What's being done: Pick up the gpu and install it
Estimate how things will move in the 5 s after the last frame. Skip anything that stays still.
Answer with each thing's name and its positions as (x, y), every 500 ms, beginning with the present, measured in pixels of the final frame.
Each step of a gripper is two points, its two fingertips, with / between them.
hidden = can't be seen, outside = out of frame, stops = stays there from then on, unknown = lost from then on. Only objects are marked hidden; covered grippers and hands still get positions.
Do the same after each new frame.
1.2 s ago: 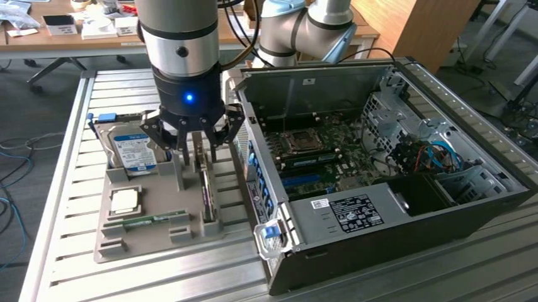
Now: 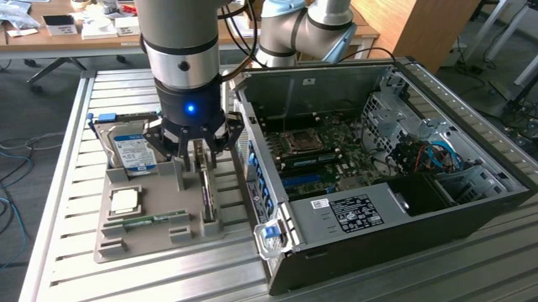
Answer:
gripper: (214, 163)/(190, 166) (214, 163)/(191, 166) (215, 163)/(192, 166) (215, 163)/(192, 166) (215, 163)/(192, 166) (215, 164)/(192, 167) (215, 167)/(193, 169) (216, 169)/(193, 172) stops

